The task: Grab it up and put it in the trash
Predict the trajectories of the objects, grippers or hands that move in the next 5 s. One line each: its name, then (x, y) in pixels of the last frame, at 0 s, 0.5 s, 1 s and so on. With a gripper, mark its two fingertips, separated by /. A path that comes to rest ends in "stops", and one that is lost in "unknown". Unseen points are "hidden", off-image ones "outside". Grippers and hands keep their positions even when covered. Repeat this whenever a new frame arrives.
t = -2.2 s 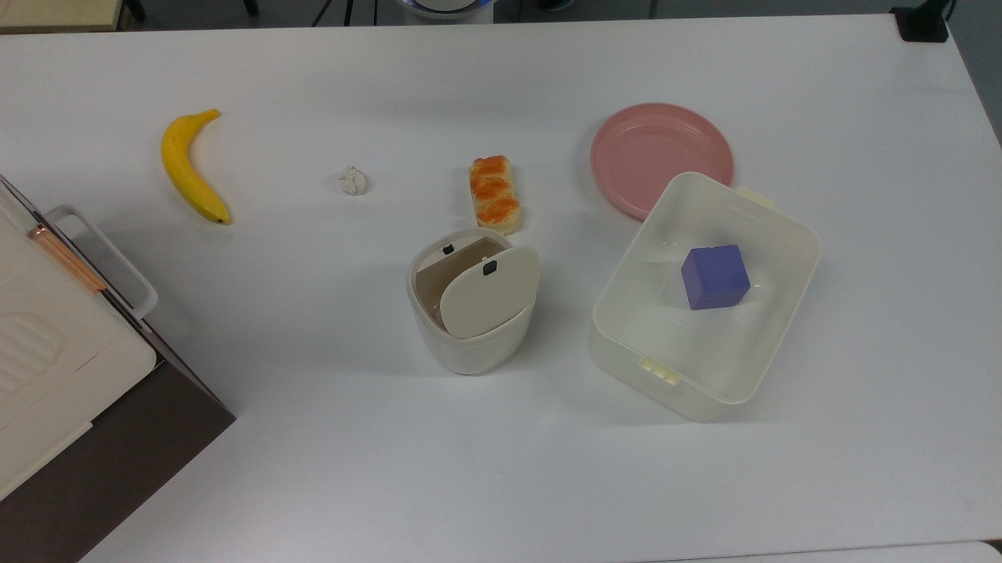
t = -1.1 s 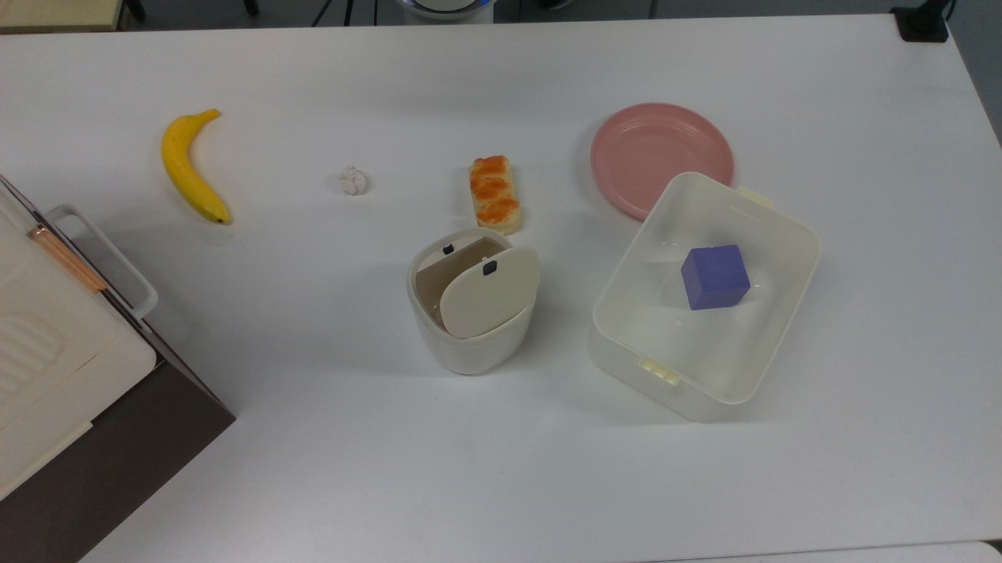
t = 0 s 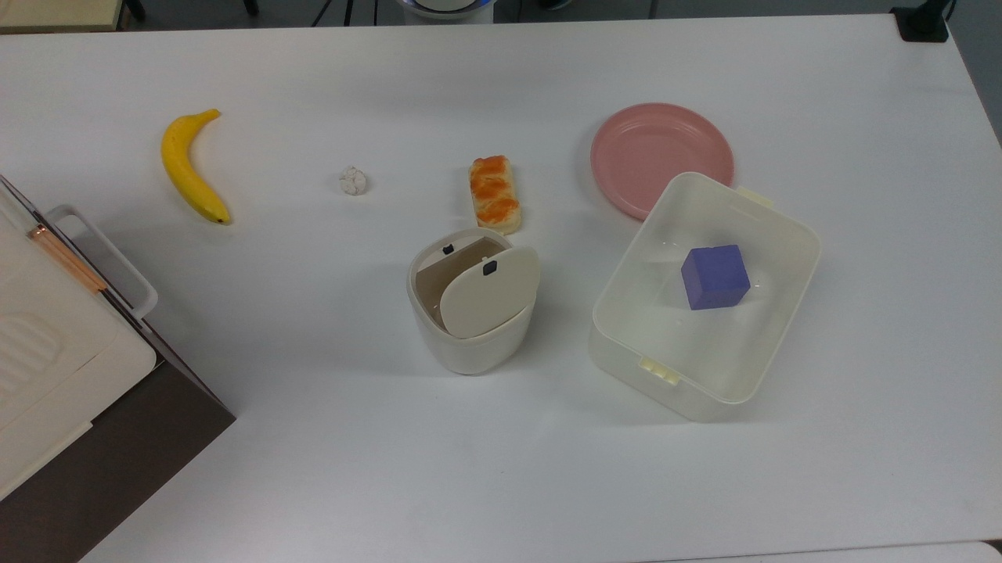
robot gripper: outside outside outside outside outside (280, 47)/(368, 59) (293, 88)/(377, 99) (300, 131)/(381, 138) (307, 152)/(376, 156) (319, 167)/(364, 169) (335, 177)/(354, 177)

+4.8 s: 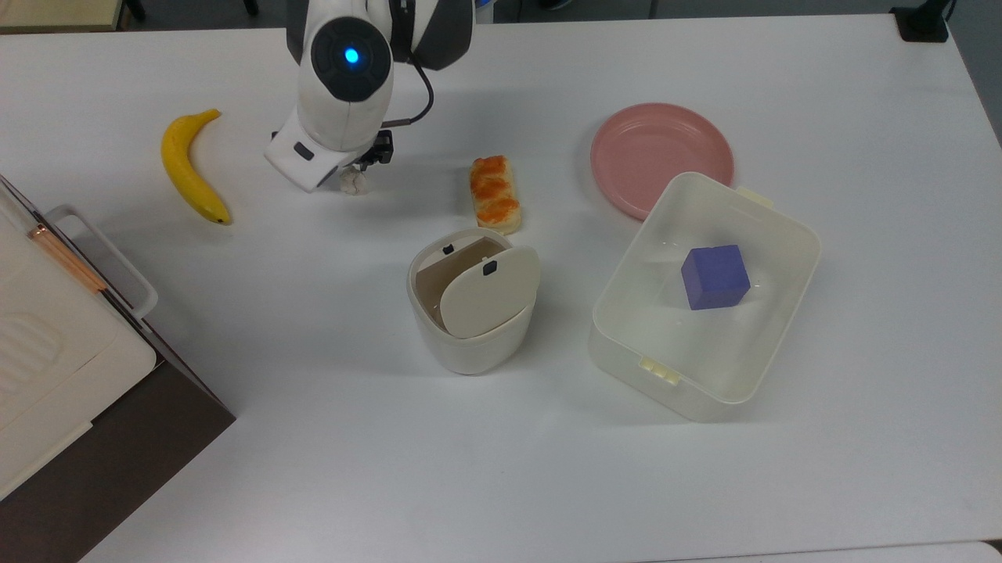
crumpled white paper ball: (352, 181) (346, 187) (343, 190) (343, 200) (344, 217) (344, 217) (341, 220) (338, 226) (338, 228) stops
robot gripper: (333, 175)/(355, 175) (339, 181)/(351, 181) (336, 181)/(347, 181) (332, 181)/(345, 183) (324, 180)/(338, 182) (305, 185)/(355, 189) (312, 206)/(352, 208) (327, 218)/(346, 218) (332, 219)/(343, 219) (323, 219)/(339, 219) (310, 218)/(346, 218)

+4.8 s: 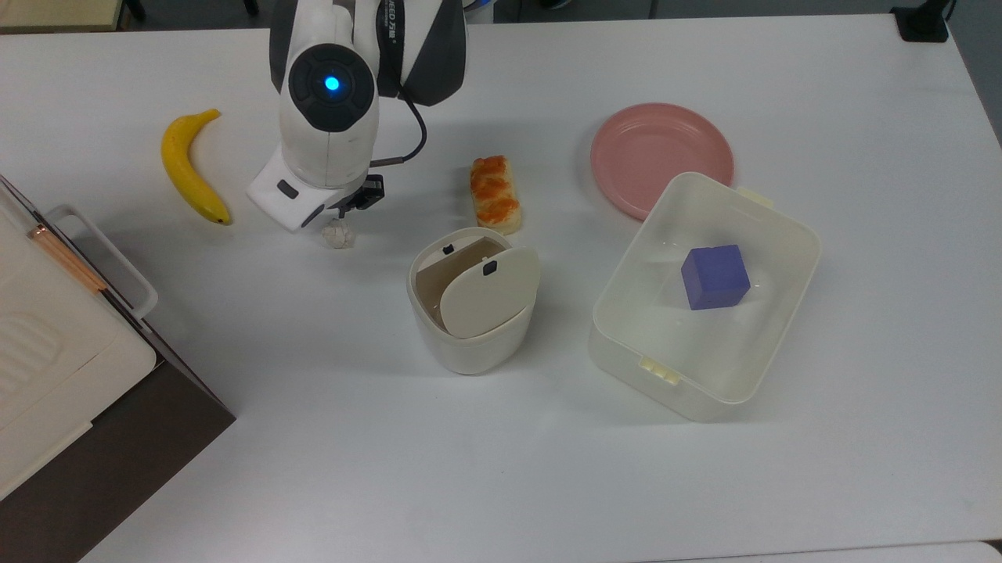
robot gripper: (310, 217)/(341, 217) (309, 219)/(355, 219) (315, 224)/(355, 224) (316, 228)/(334, 228) (316, 229)/(327, 229) (315, 231)/(326, 231) (305, 231)/(316, 233) (296, 234)/(329, 233) (289, 236)/(346, 233) (301, 242)/(345, 238) (316, 245)/(340, 243)

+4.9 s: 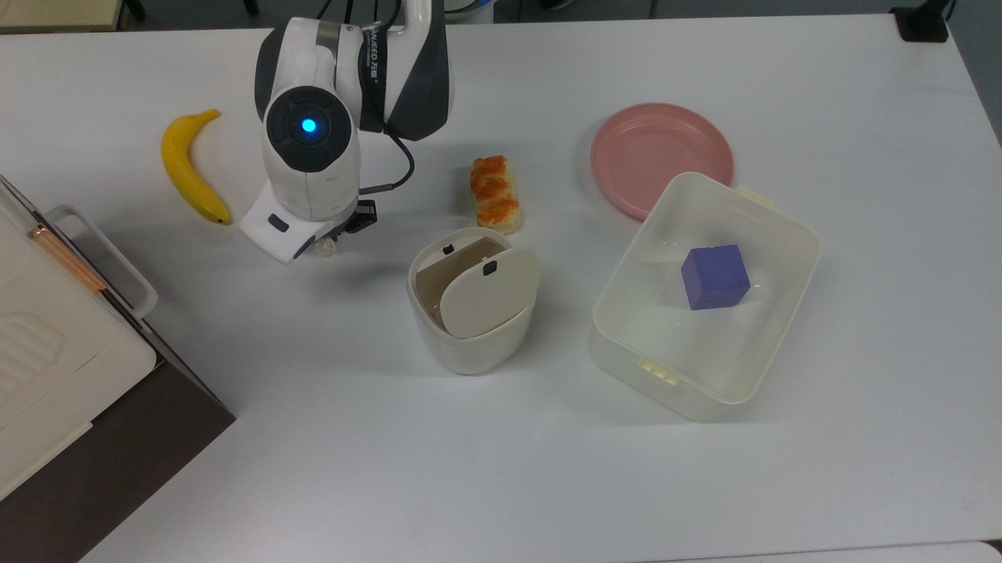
crumpled white paper ball: (324, 244) (344, 250) (375, 245) (447, 231) (472, 250) hidden hidden hidden hidden hidden hidden
robot gripper: (313, 244)/(337, 242) (332, 249)/(358, 249) (362, 243)/(389, 245) (434, 227)/(462, 229) (459, 248)/(487, 251) (447, 275)/(488, 281) (424, 270)/(502, 279) (379, 213)/(471, 234) (307, 83)/(405, 113) outside outside

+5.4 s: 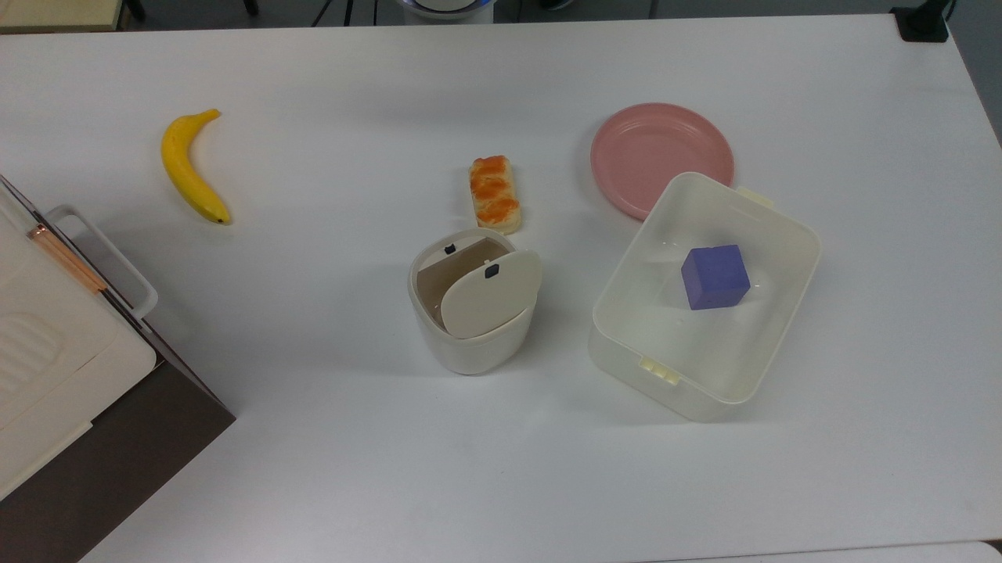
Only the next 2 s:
robot gripper: outside (240, 3)/(335, 20) (238, 11)/(337, 16) (243, 3)/(339, 19) (268, 3)/(362, 23)

